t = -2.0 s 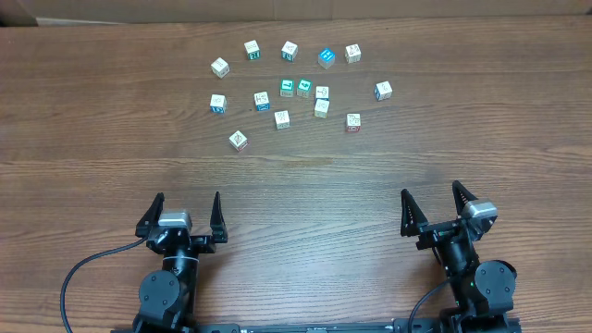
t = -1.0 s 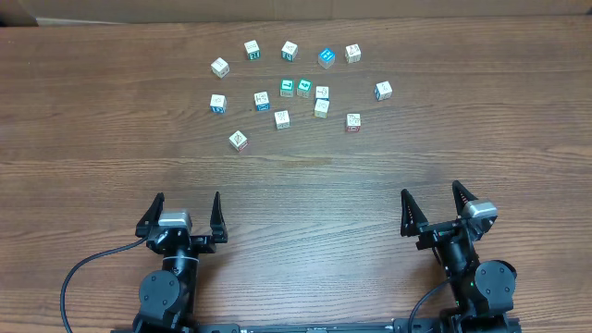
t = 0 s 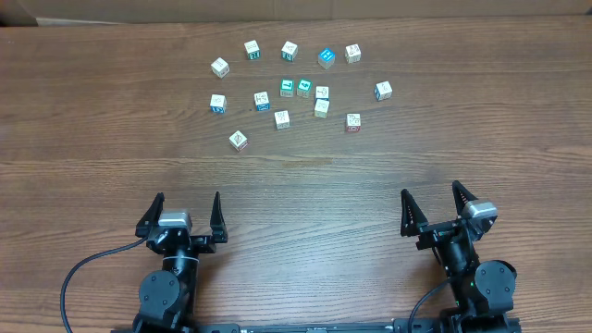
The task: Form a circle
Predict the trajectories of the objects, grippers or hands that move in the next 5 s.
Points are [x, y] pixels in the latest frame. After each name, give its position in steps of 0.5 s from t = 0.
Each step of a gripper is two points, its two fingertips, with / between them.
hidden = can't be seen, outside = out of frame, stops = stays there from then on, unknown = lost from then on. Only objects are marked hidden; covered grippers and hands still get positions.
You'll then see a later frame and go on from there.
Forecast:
robot's left gripper: [163, 195]/[214, 195] [163, 195]/[214, 195] [163, 195]/[214, 195] [165, 194]/[215, 194] [173, 194]/[224, 201] [157, 170]/[216, 180] [150, 83]/[220, 97] [185, 64]/[243, 75] [221, 76]/[221, 76] [211, 77]/[235, 81] [196, 74]/[251, 84]

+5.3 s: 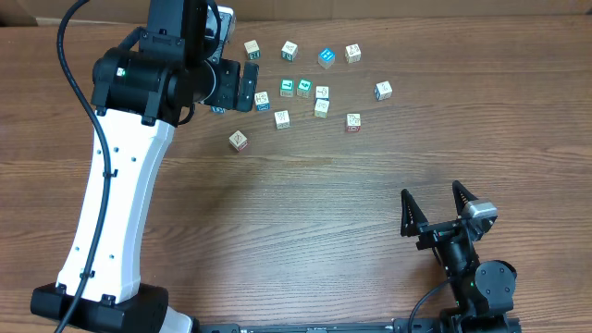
robot's left gripper: [196, 74]/[251, 84] [197, 72]/[251, 82] [227, 60]/[230, 60] [223, 89]/[268, 88] [241, 104]/[266, 102] [249, 96]/[269, 93] [253, 97]/[275, 93] [255, 100]/[273, 96] stops

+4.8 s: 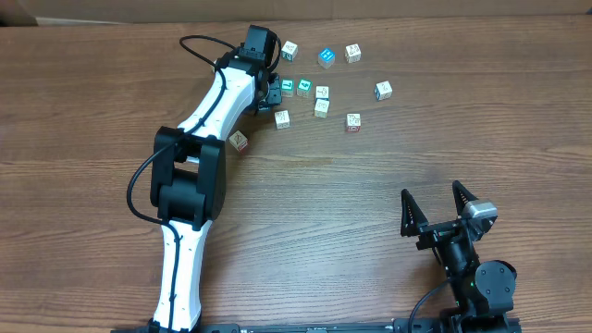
white block with blue side: [262, 101] [262, 101] [257, 102] [245, 104] [253, 132] [285, 159] [323, 172] hidden hidden hidden hidden
robot's left gripper: [255, 99]/[271, 97] [254, 99]/[267, 97] [255, 100]/[263, 99] [237, 82]/[246, 81] [244, 131]/[253, 131] [283, 158]/[291, 158] [326, 169]/[334, 170] [342, 169]/[351, 169] [345, 168]/[353, 168] [343, 179]/[351, 179] [343, 178]/[351, 178]

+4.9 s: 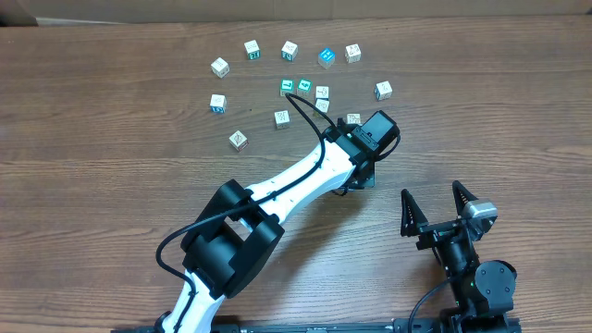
robot's left gripper: [344, 178]/[351, 178] [343, 179]/[351, 179] [342, 179]/[350, 179] [342, 180]/[350, 180] [340, 182]/[347, 182] [336, 181]/[349, 182] [334, 181]/[351, 182] [318, 139]/[338, 138] [245, 127]/[266, 119] [229, 139]/[251, 130] [233, 146]/[246, 141]

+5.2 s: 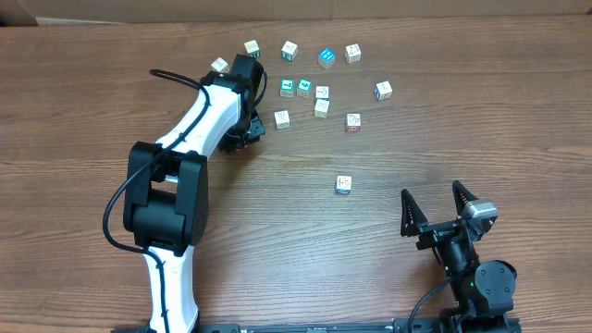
white block with red side: [239, 141] [268, 148] [300, 159] [321, 165] [328, 165] hidden hidden hidden hidden hidden [332, 167]
robot's left gripper: [234, 146]/[244, 143] [257, 152]/[265, 150] [300, 164]/[307, 163] [319, 170]/[327, 169] [324, 168]/[333, 168] [325, 165]/[334, 165] [325, 164]/[335, 165] [326, 165]/[335, 165] [323, 166]/[333, 167] [317, 166]/[338, 167] [317, 157]/[339, 158]

